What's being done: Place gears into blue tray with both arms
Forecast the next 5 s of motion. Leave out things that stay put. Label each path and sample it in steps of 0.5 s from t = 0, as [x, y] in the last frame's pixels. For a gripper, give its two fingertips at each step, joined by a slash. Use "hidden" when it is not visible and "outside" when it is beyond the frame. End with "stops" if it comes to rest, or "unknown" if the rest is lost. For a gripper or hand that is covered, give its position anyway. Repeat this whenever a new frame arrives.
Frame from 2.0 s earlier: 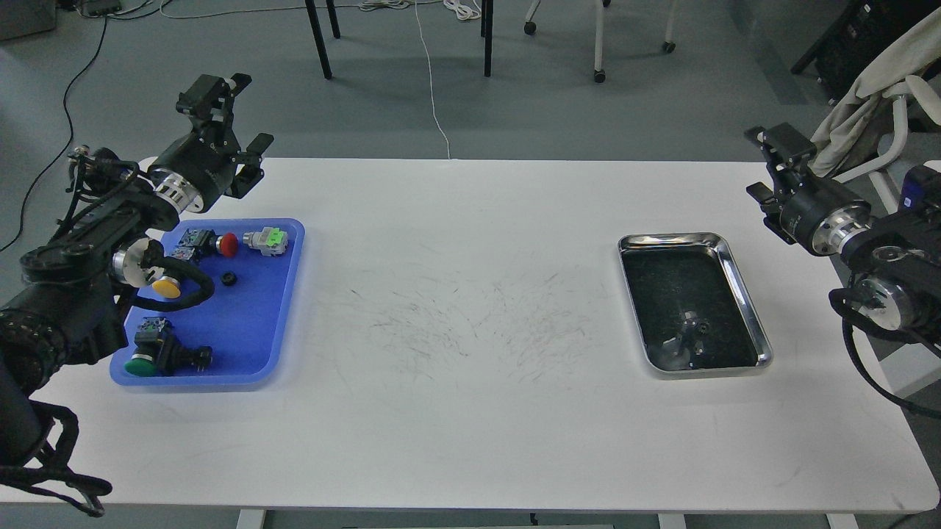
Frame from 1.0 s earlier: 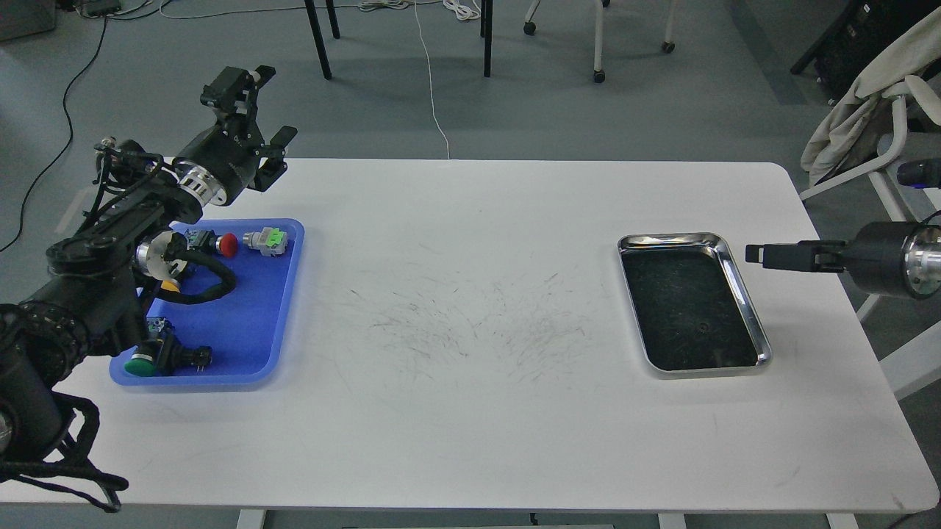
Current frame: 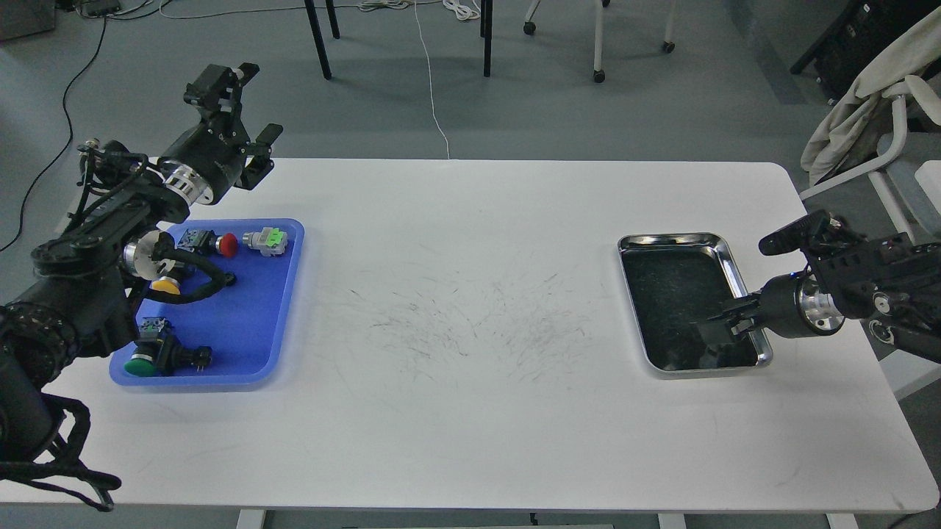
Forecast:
small black gear: [695, 335] [695, 335] [695, 335] [695, 335] [695, 335] [694, 327] [688, 283] [606, 229] [494, 238] [421, 309] [430, 338]
robot's left gripper: [255, 70]/[279, 125] [252, 70]/[277, 125] [250, 73]/[275, 128] [248, 74]/[274, 129] [248, 74]/[274, 129] [248, 76]/[274, 131] [240, 78]/[266, 133] [223, 70]/[252, 125] [193, 62]/[224, 118] [176, 58]/[209, 115] [163, 54]/[197, 111]
robot's right gripper: [699, 332]/[733, 313] [696, 333]/[725, 316] [692, 335]/[718, 319] [696, 340]/[719, 324] [694, 337]/[710, 326] [696, 334]/[705, 327] [691, 291]/[695, 288] [611, 224]/[612, 224] [497, 229]/[498, 229] [418, 307]/[418, 306] [423, 346]/[424, 346]

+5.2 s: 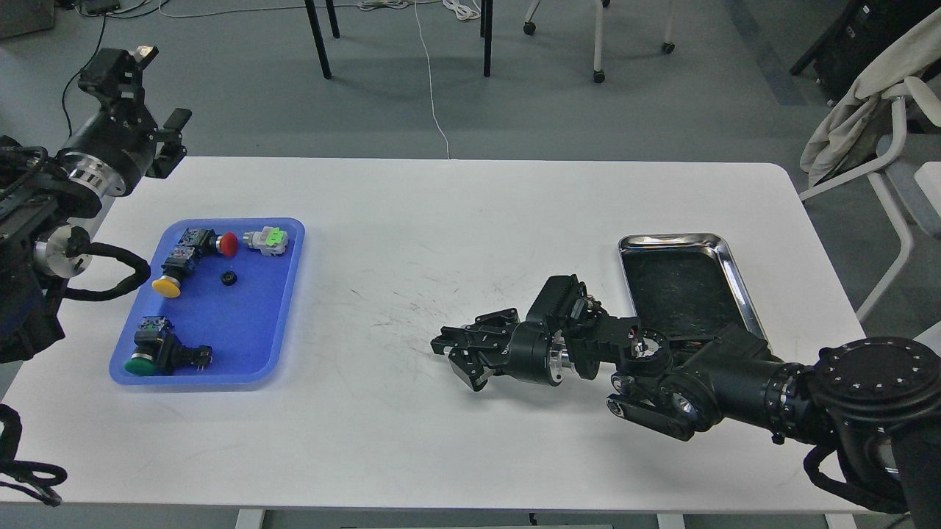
robot's left gripper: [153, 52]/[187, 110] [151, 52]/[185, 110] [148, 51]/[183, 109] [139, 50]/[174, 108] [174, 51]/[207, 109] [225, 33]/[259, 98] [198, 16]/[245, 85] [248, 43]/[290, 105] [282, 78]/[308, 136] [377, 141]/[374, 188] [459, 222]/[430, 238]
robot's right gripper: [440, 345]/[440, 344] [440, 337]/[447, 328] [441, 336]/[454, 321] [433, 289]/[456, 272] [430, 275]/[453, 259] [444, 268]/[468, 253] [486, 201]/[520, 196] [650, 62]/[664, 102] [758, 16]/[747, 75] [811, 35]/[789, 99] [819, 55]/[795, 119]

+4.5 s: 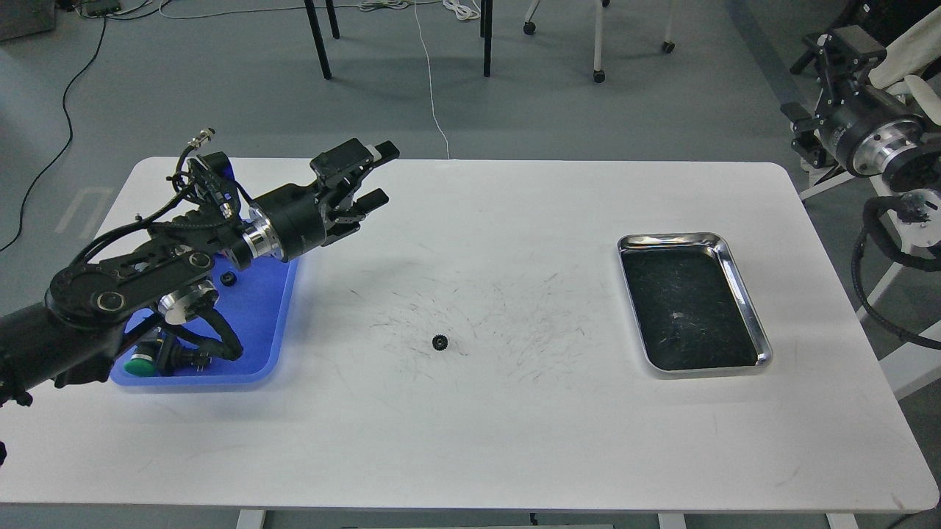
robot's left gripper: [386, 144]/[380, 190] [463, 230]/[433, 243] [484, 274]/[447, 261] [466, 292]/[431, 270] [444, 217]/[412, 217] [432, 213]/[398, 223] [415, 257]/[382, 241] [416, 301]/[392, 266] [435, 359]/[422, 316] [450, 356]/[440, 322] [445, 356]/[437, 329]
robot's right gripper: [814, 37]/[792, 101] [819, 55]/[795, 119] [818, 94]/[795, 155] [821, 105]/[795, 165] [818, 110]/[793, 169] [815, 115]/[790, 173] [813, 127]/[789, 185] [804, 133]/[782, 190] [805, 137]/[785, 193] [817, 142]/[797, 199] [816, 145]/[796, 202]

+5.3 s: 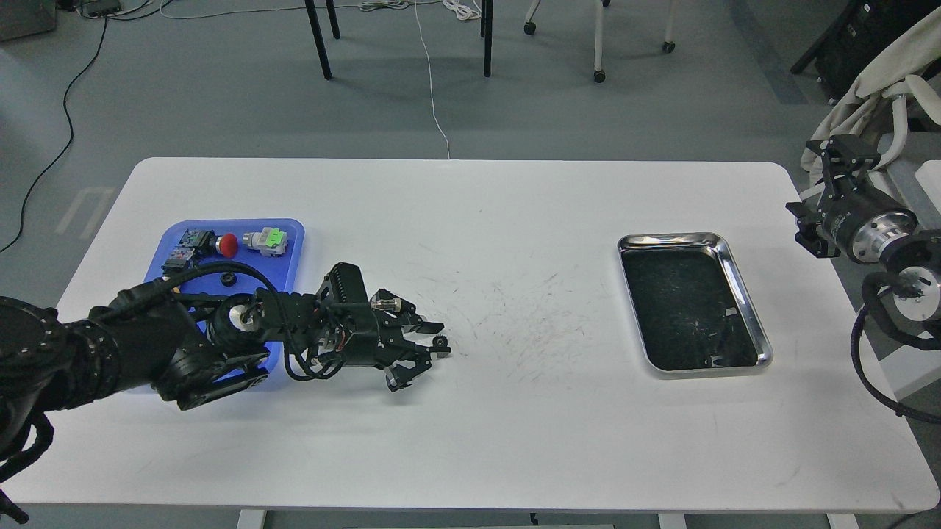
small black gear: [440, 342] [442, 339] [391, 313] [274, 283] [237, 296] [234, 300] [231, 301] [228, 304] [235, 320] stops
robot's left gripper: [449, 352]/[443, 333] [451, 349]/[448, 340] [405, 311]/[403, 305] [290, 284]/[287, 279] [243, 295]/[239, 290] [240, 300]/[236, 295] [243, 302]/[234, 292] [237, 307]/[225, 294] [233, 302]/[216, 286] [218, 216]/[180, 208] [226, 103]/[204, 133]
robot's right gripper: [816, 146]/[796, 202] [816, 146]/[796, 202] [813, 150]/[793, 206] [797, 154]/[778, 209] [794, 155]/[776, 210] [793, 155]/[776, 209] [792, 155]/[775, 210] [792, 154]/[775, 209] [792, 154]/[775, 209] [801, 122]/[776, 178] [783, 120]/[758, 176]

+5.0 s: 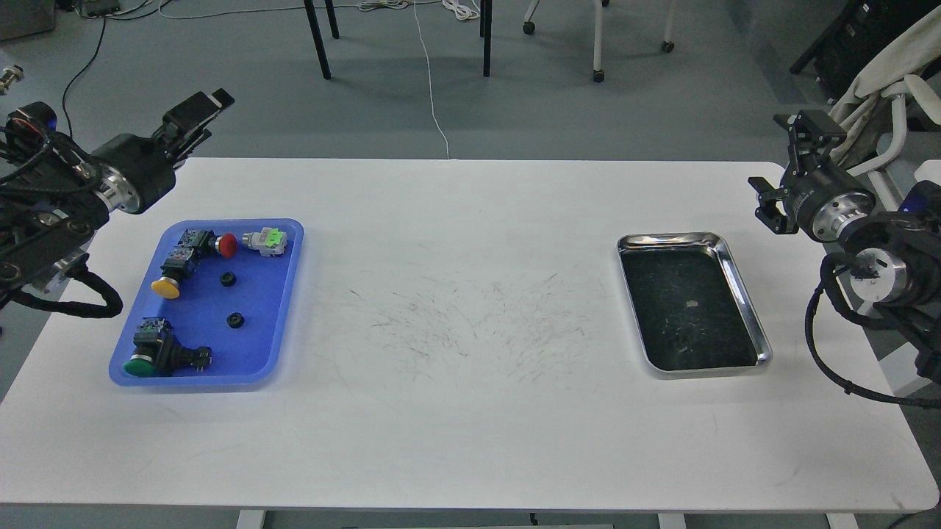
robot's left gripper: [225, 107]/[201, 135] [229, 37]/[247, 90] [274, 46]/[293, 102] [243, 15]/[279, 77] [267, 40]/[305, 96] [258, 59]/[292, 114] [242, 42]/[283, 97] [269, 66]/[301, 121] [264, 68]/[297, 123] [261, 63]/[295, 119] [255, 50]/[288, 106]
robot's right gripper: [783, 120]/[758, 176] [772, 119]/[747, 176] [752, 107]/[719, 164] [744, 99]/[701, 154] [751, 85]/[704, 139] [755, 86]/[706, 138] [738, 88]/[689, 139] [747, 93]/[699, 144] [742, 96]/[696, 148] [753, 84]/[704, 137] [720, 86]/[676, 141]

